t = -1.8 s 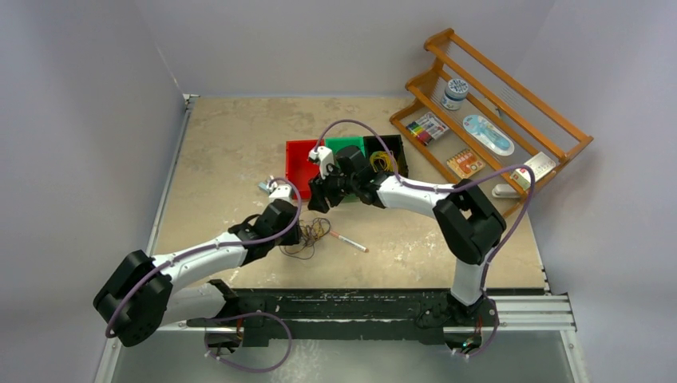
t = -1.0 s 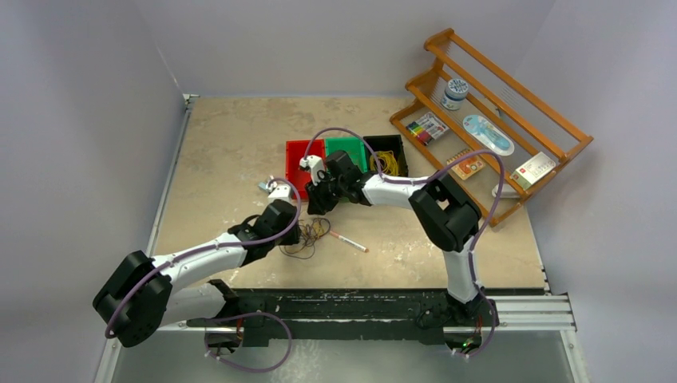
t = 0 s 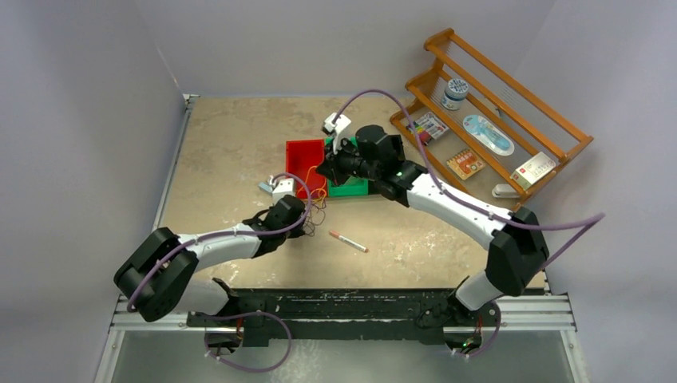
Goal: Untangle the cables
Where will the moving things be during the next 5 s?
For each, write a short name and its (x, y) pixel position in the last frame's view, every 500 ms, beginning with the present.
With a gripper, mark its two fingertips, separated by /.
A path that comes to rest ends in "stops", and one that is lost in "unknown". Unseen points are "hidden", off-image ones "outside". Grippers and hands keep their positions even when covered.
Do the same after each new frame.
yellow cable: (316, 193) (345, 166) (373, 145) (429, 131) (460, 133) (496, 134) (478, 133) (443, 133) (411, 134) (399, 141) (396, 153)
thin dark cable: (313, 220) (315, 220) (319, 218) (338, 214) (335, 215) (321, 219) stops
thin dark cable: (316, 213) (318, 212) (328, 210) (393, 221) (407, 223) stops
robot's left gripper: (295, 224)/(301, 224) (298, 221)/(303, 221) (300, 220)/(304, 219) (302, 218)/(303, 218) (296, 214)/(297, 214) (256, 218)/(257, 218) (240, 221)/(240, 221) (240, 207)/(247, 201) (250, 190)/(261, 185) (251, 185)/(262, 179) (252, 185)/(263, 180)
robot's right gripper: (317, 168)/(317, 168) (372, 121)/(372, 121) (412, 106)/(412, 106) (468, 95)/(468, 95) (502, 96)/(502, 96) (552, 101)/(552, 101) (559, 102)/(559, 102) (498, 90)/(498, 90) (421, 96)/(421, 96) (414, 93)/(414, 93) (408, 112)/(408, 112)

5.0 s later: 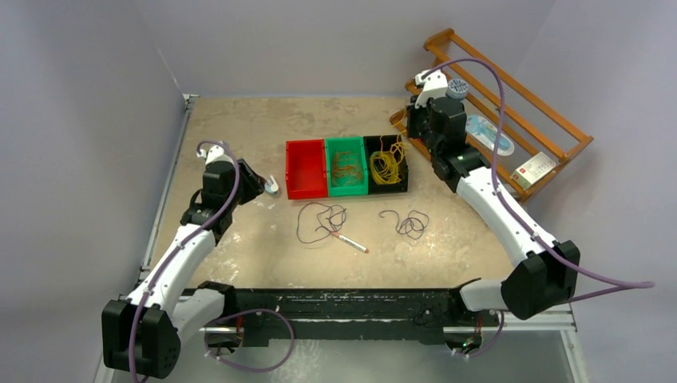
yellow cable: (396, 153) (414, 133) (424, 124) (430, 135) (434, 144) (436, 145) (436, 146) (427, 169) hidden hidden hidden
robot's left gripper: (252, 185)/(263, 180) (255, 185)/(265, 180) (256, 184)/(267, 179) (259, 184)/(269, 179) (261, 180)/(271, 175) stops
robot's right gripper: (409, 111)/(409, 111) (435, 92)/(435, 92) (454, 81)/(454, 81) (459, 98)/(459, 98) (464, 118)/(464, 118) (481, 113)/(481, 113) (507, 103)/(507, 103) (442, 144)/(442, 144) (462, 140)/(462, 140) (487, 116)/(487, 116) (458, 93)/(458, 93)

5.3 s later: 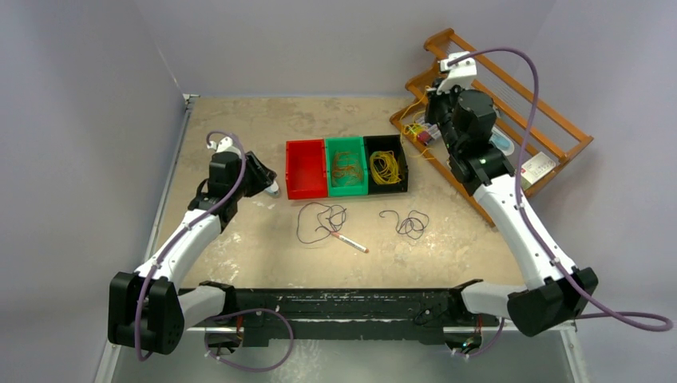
yellow cable: (415, 128) (400, 142) (389, 154) (386, 159) (384, 162) (383, 165) stops
robot's left gripper: (264, 179)/(274, 174) (263, 180)/(273, 175) (263, 182)/(273, 177) (263, 182)/(273, 177) (263, 182)/(273, 177) (263, 182)/(273, 177) (263, 182)/(273, 177) (263, 183)/(273, 177) (263, 183)/(273, 177) (268, 186)/(279, 182) (308, 206)/(321, 207)
robot's right gripper: (431, 89)/(431, 89) (418, 95)/(418, 95) (401, 121)/(401, 121) (414, 130)/(414, 130) (398, 138)/(398, 138) (386, 152)/(386, 152) (381, 165)/(381, 165) (380, 168)/(380, 168) (382, 144)/(390, 142) (388, 146)/(398, 144) (379, 166)/(390, 164)

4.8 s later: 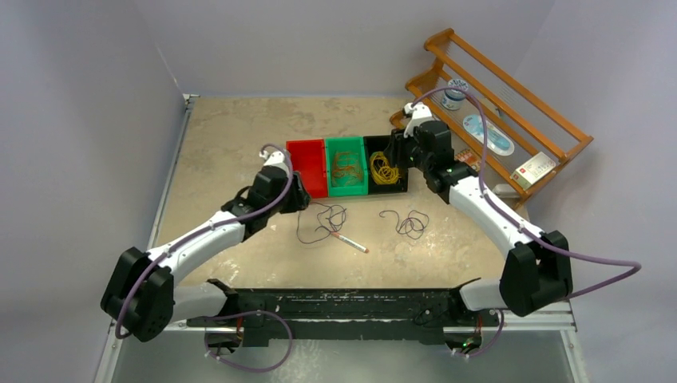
thin dark cable: (322, 221) (322, 221) (322, 221) (323, 222) (324, 222) (324, 222) (324, 222) (323, 221) (323, 218) (329, 213) (338, 207)
robot's left gripper: (298, 199)/(310, 198) (314, 214)/(328, 215) (319, 212)/(333, 214) (326, 212)/(327, 212) (319, 194)/(321, 194) (331, 204)/(342, 207) (339, 223)/(349, 227) (346, 216)/(347, 217) (342, 196)/(343, 196) (341, 181)/(342, 181) (340, 180)/(341, 180)
robot's right gripper: (385, 152)/(396, 150) (364, 189)/(375, 187) (359, 189)/(370, 187) (360, 188)/(372, 185) (359, 181)/(371, 178) (366, 187)/(380, 186) (371, 185)/(385, 186) (371, 185)/(385, 186) (366, 185)/(381, 184) (352, 189)/(369, 183) (341, 185)/(354, 177)

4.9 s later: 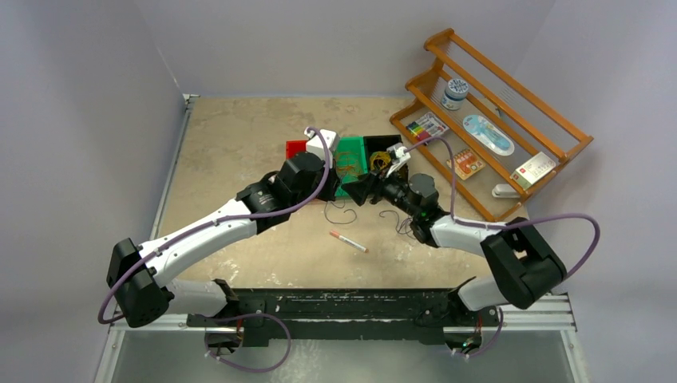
thin dark cable: (338, 207) (338, 207) (338, 207) (340, 207) (341, 207) (341, 207) (335, 200) (344, 202) (356, 198) (345, 172) (338, 154)
robot's left gripper: (340, 180)/(341, 180) (341, 181)/(342, 182) (342, 183)/(343, 183) (337, 181)/(347, 185) (342, 181)/(353, 185) (348, 183)/(349, 183) (337, 173)/(338, 173) (346, 180)/(347, 181) (358, 167)/(360, 168) (339, 120)/(340, 120) (325, 98)/(326, 98)
robot's right gripper: (342, 184)/(357, 176) (339, 181)/(352, 170) (345, 170)/(345, 169) (347, 169)/(347, 169) (347, 169)/(347, 169) (348, 170)/(348, 170) (343, 177)/(352, 166) (336, 175)/(346, 161) (330, 175)/(335, 169) (333, 183)/(333, 182) (337, 196)/(337, 196)

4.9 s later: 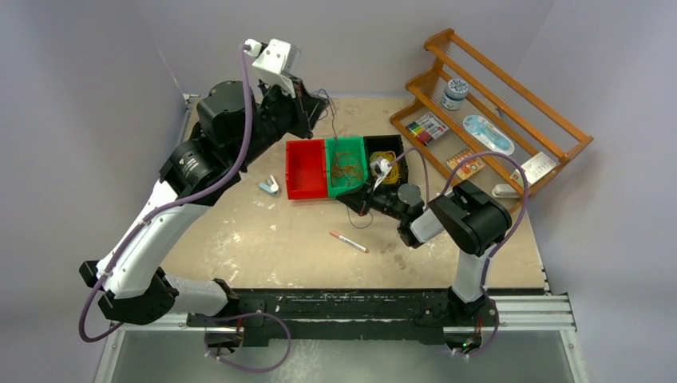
thin dark cable: (337, 154) (340, 154) (350, 149) (350, 149) (350, 151) (351, 152) (344, 168) (337, 175) (330, 176) (326, 176) (324, 175)
robot's left gripper: (326, 99)/(328, 99) (312, 107)/(313, 108) (313, 121)/(314, 121) (303, 128)/(304, 128) (303, 131)/(304, 131) (308, 135)/(308, 135) (306, 152)/(307, 152) (303, 159)/(304, 158) (297, 159)/(306, 155) (289, 157)/(305, 151) (280, 161)/(298, 157)
robot's right gripper: (336, 195)/(336, 195) (343, 172)/(343, 172) (362, 160)/(362, 160) (374, 166)/(374, 166) (368, 164)/(368, 164) (369, 163)/(369, 163) (369, 163)/(369, 163) (361, 165)/(361, 165) (350, 163)/(350, 163) (348, 162)/(348, 162) (351, 157)/(351, 157)

